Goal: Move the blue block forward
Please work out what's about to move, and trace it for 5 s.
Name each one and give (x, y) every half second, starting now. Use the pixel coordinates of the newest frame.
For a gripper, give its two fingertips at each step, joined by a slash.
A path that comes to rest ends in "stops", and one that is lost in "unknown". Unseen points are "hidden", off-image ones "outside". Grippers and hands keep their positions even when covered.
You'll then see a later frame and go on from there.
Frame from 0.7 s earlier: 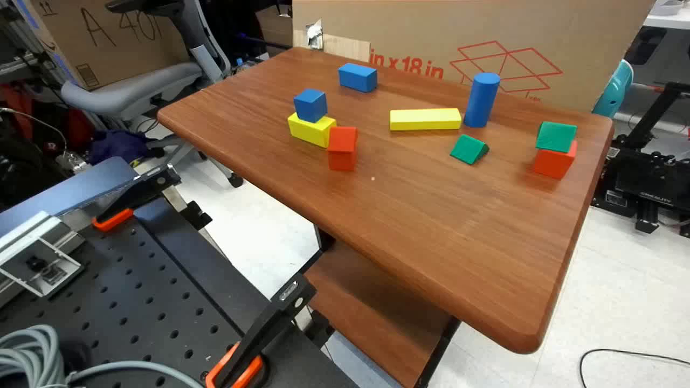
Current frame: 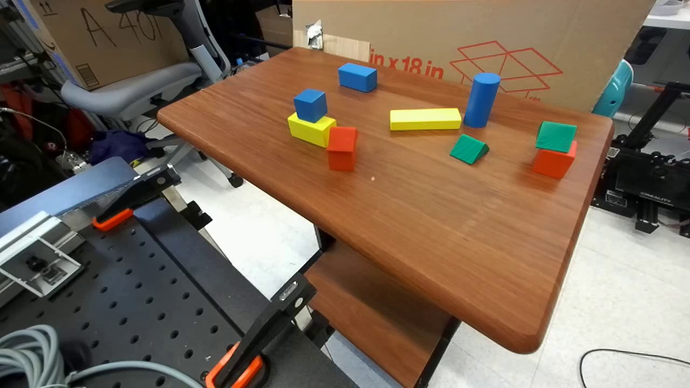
blue rectangular block: (358, 78) (358, 78) (358, 78) (358, 78) (358, 78) (358, 78) (358, 78) (358, 78) (358, 77) (350, 71) (319, 62)
gripper: outside outside outside outside (375, 4)/(327, 7) (368, 28)/(328, 22) (374, 50)/(338, 41) (375, 72)/(340, 62) (373, 88)/(342, 79) (365, 85)/(340, 79) (324, 64)/(299, 61)

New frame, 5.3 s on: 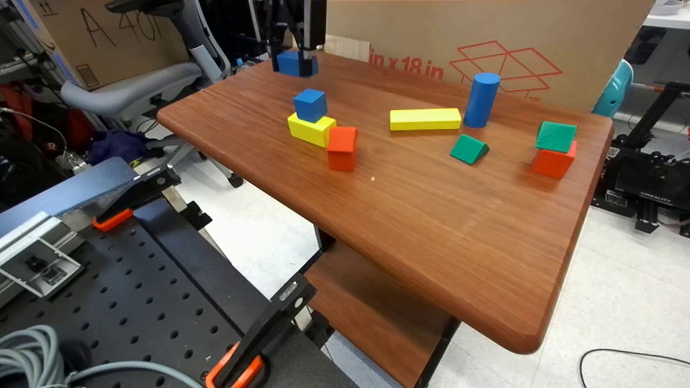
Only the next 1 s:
blue rectangular block: (296, 64) (289, 79) (282, 94)
gripper: (306, 75)/(282, 70) (294, 103)/(270, 97) (295, 102)/(262, 94)

